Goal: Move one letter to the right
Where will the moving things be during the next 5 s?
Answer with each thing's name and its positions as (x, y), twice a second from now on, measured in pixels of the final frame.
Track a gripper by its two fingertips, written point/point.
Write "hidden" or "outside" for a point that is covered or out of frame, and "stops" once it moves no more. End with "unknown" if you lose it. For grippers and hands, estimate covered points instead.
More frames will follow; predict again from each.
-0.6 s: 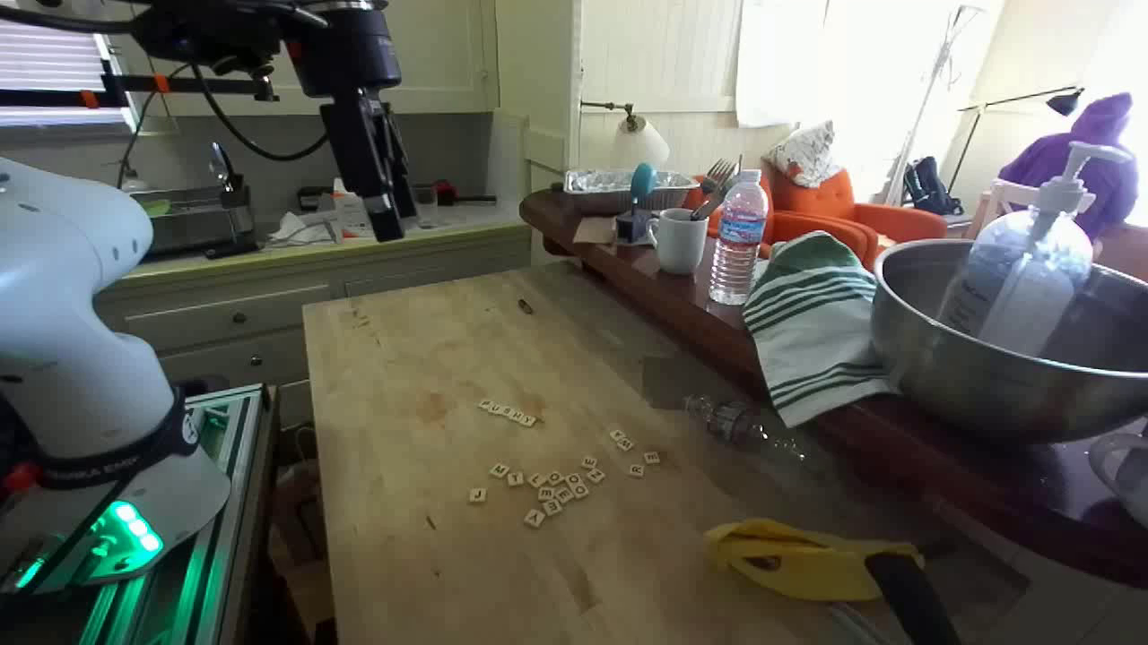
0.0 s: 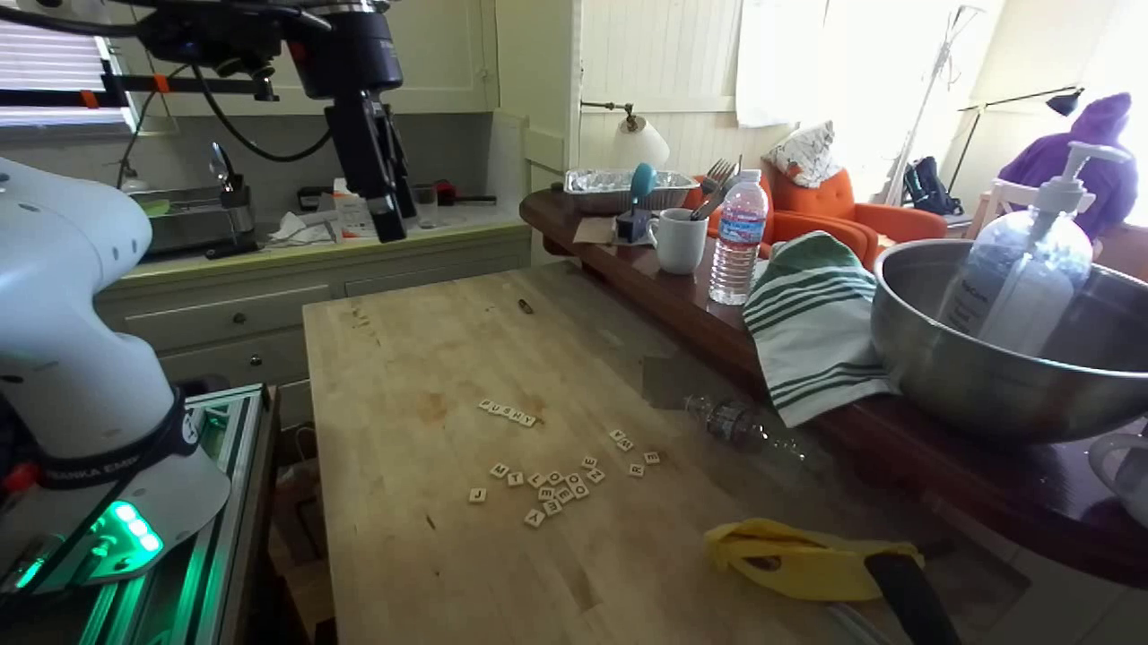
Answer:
gripper: (397, 244)/(407, 223) (447, 275)/(421, 255) (484, 297)/(440, 278) (507, 335)/(459, 316) (509, 334)/(461, 315) (526, 353)/(479, 339) (517, 390)/(496, 384) (508, 404)/(507, 404) (513, 407)/(513, 407) (522, 413)/(521, 413) (528, 416)/(527, 416)

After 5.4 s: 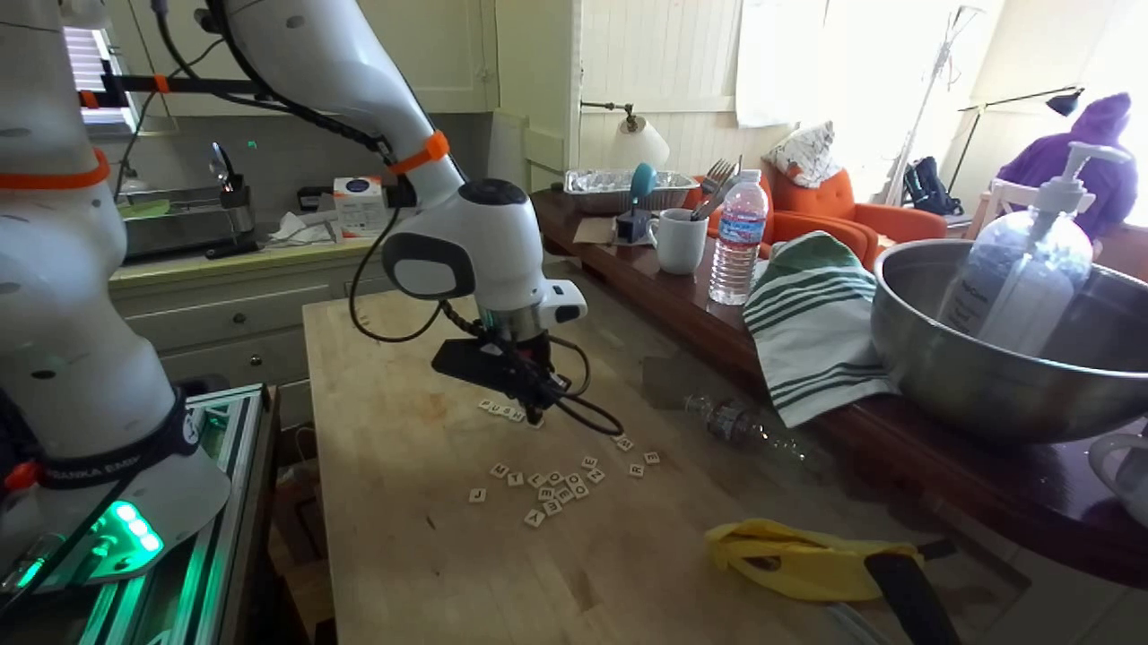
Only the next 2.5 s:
small cream letter tile: (535, 423) (548, 454) (557, 477) stops
gripper: (536, 419)/(535, 419) (549, 450)/(549, 450) (559, 472)/(559, 472) (563, 431)/(561, 430) (531, 420)/(504, 407) (520, 396)/(473, 376)

